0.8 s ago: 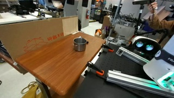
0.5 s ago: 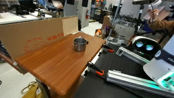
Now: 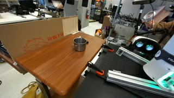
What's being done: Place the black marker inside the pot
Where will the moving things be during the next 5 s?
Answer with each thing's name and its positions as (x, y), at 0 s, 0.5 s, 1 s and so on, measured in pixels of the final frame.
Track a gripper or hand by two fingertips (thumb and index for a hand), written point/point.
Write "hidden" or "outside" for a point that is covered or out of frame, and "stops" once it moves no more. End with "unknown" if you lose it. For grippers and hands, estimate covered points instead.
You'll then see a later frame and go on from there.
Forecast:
human hand: (147, 20)/(142, 22) (145, 20)/(140, 21) (145, 25)/(141, 26) (146, 31)/(143, 32) (147, 36)/(144, 36) outside outside outside outside outside outside
gripper: (85, 6)/(73, 4) (85, 4)/outside outside (96, 5)/outside (96, 17)/(88, 11) (92, 27)/(83, 23) (88, 33)/(80, 31) (89, 37)/(81, 37) (88, 38)/(79, 38) (85, 39)/(80, 39) (82, 37)/(80, 37)

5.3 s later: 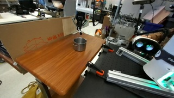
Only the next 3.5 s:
black and white marker: (80, 31) (79, 24) (79, 30) (81, 36) (81, 40) (81, 41) (80, 41) (79, 41)
gripper: (80, 30)/(78, 30) (79, 20)/(77, 20) (77, 27)/(75, 26) (78, 32)/(76, 32) (80, 36)/(77, 37) (82, 35)/(74, 37) (76, 25)/(65, 24) (77, 15)/(65, 10)

